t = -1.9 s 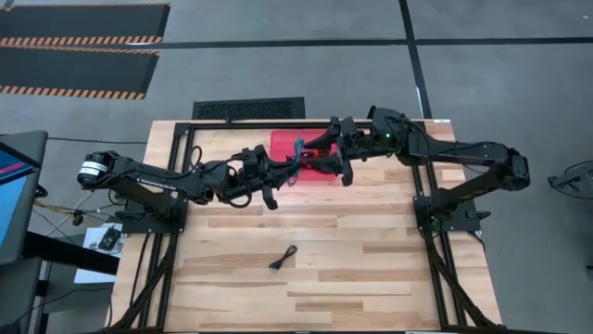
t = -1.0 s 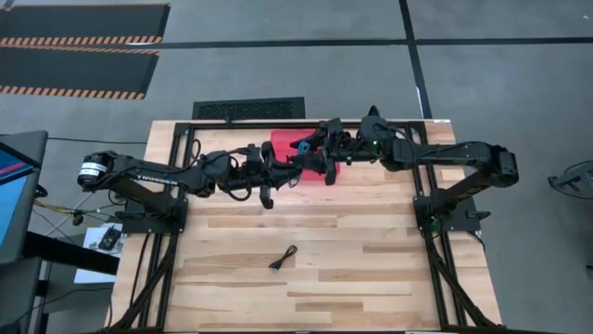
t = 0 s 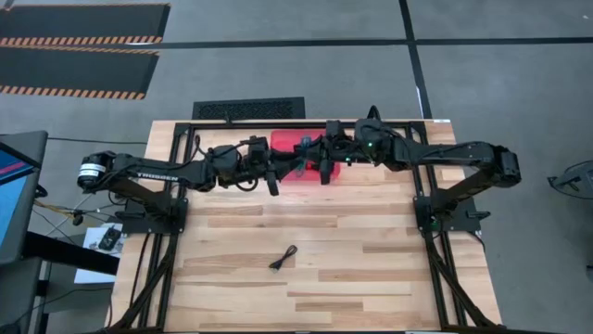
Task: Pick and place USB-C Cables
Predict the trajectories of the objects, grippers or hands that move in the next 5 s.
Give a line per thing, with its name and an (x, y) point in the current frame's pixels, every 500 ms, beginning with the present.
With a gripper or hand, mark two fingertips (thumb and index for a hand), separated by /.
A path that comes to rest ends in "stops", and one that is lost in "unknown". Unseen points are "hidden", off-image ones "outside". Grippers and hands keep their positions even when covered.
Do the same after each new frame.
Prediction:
blue bundled USB cable: (303, 157) (312, 135) hidden (310, 151) (309, 148) (309, 142) stops
hand on the right: outside outside outside outside (285, 331)/(329, 324) (320, 332)/(328, 314) (322, 330)/(326, 309) (324, 330)/(326, 307) (325, 329)/(326, 306) (326, 328)/(326, 304) outside
robot's left gripper: (299, 156)/(301, 161) (295, 160)/(300, 166) (299, 144)/(301, 152) (266, 174)/(267, 180) (258, 190)/(259, 195) (262, 195)/(264, 199) (263, 189)/(265, 192) (263, 186)/(265, 190) (262, 184)/(265, 188) (261, 183)/(264, 187) (257, 182)/(263, 191)
robot's right gripper: (294, 150)/(294, 150) (306, 132)/(306, 132) (305, 148)/(305, 148) (299, 146)/(299, 146) (304, 143)/(304, 143) (304, 145)/(304, 145) (302, 145)/(302, 145) (302, 151)/(302, 151) (301, 150)/(300, 147) (301, 150)/(300, 140) (310, 133)/(310, 120)

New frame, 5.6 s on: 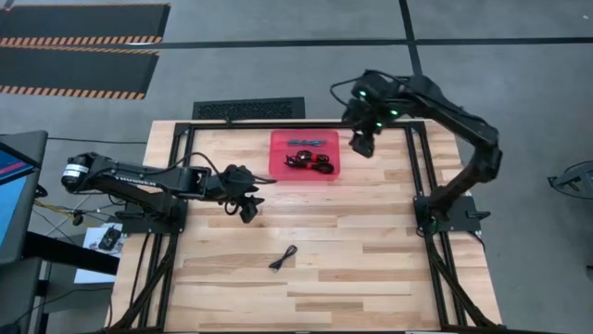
black bundled USB cable: (283, 258) (283, 258) (283, 258) (283, 258) (283, 258) (283, 258) (283, 258) (283, 258) (283, 258) (286, 256) (284, 236)
robot's left gripper: (259, 190)/(264, 199) (267, 204)/(271, 214) (276, 227)/(280, 237) (280, 236)/(284, 246) (277, 236)/(283, 246) (277, 231)/(283, 241) (277, 234)/(283, 243) (283, 241)/(288, 251) (285, 246)/(289, 255) (288, 255)/(288, 255) (288, 227)/(288, 227)
robot's right gripper: (347, 146)/(351, 133) (373, 167)/(379, 154) (373, 190)/(382, 176) (372, 215)/(381, 202) (373, 225)/(381, 211) (377, 236)/(384, 220) (376, 236)/(383, 221) (375, 236)/(382, 221) (374, 238)/(381, 222) (370, 237)/(377, 222) (358, 237)/(364, 222)

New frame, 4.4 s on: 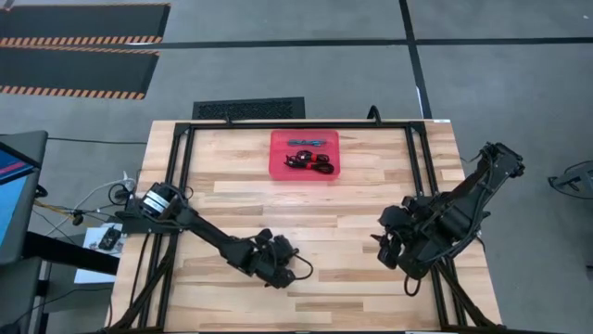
black bundled USB cable: (285, 260) (287, 240) (272, 218) (266, 206) (268, 202) (270, 199) (269, 194) (274, 168) (283, 146) (292, 136) (287, 140)
robot's left gripper: (287, 255)/(287, 255) (292, 235)/(292, 235) (272, 205)/(272, 205) (274, 201)/(274, 201) (275, 198)/(275, 199) (277, 195)/(277, 195) (277, 190)/(278, 195) (272, 192)/(274, 201) (258, 196)/(260, 205) (255, 198)/(258, 207) (253, 200)/(257, 208)
robot's right gripper: (372, 235)/(379, 220) (361, 238)/(368, 222) (334, 227)/(340, 211) (294, 197)/(299, 182) (266, 196)/(269, 182) (268, 186)/(268, 183) (268, 180)/(269, 179) (271, 153)/(271, 152) (285, 122)/(285, 122) (284, 125)/(284, 124) (282, 130)/(282, 130)

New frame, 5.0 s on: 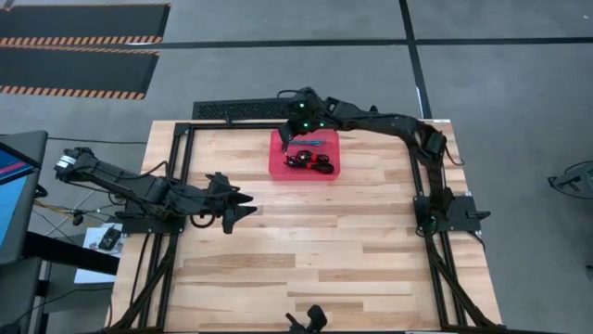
black bundled USB cable: (287, 140) (298, 148) stops
robot's left gripper: (253, 200)/(257, 208) (251, 198)/(255, 207) (249, 199)/(254, 208) (248, 199)/(253, 207) (248, 199)/(252, 207) (248, 197)/(253, 206) (246, 195)/(251, 203) (215, 152)/(218, 161) (187, 139)/(189, 149) (177, 143)/(177, 154) (197, 162)/(196, 173)
robot's right gripper: (282, 130)/(282, 130) (297, 128)/(297, 128) (301, 139)/(301, 139) (300, 144)/(300, 144) (297, 147)/(297, 144) (296, 149)/(296, 144) (296, 141)/(298, 130) (328, 105)/(331, 90) (403, 112)/(409, 97) (423, 136)/(424, 120) (391, 169)/(388, 156)

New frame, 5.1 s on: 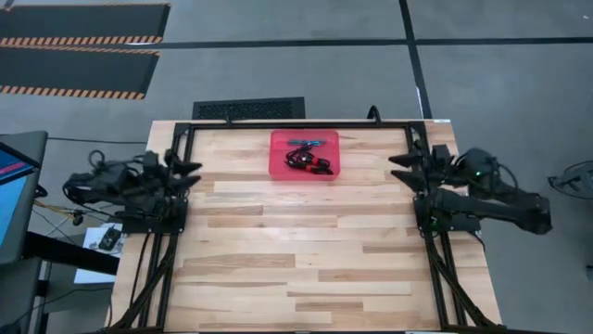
robot's left gripper: (202, 166)/(201, 176) (223, 181)/(223, 191) (230, 189)/(229, 198) stops
robot's right gripper: (390, 172)/(387, 159) (378, 184)/(376, 173) (375, 191)/(372, 179) (368, 196)/(367, 185) stops

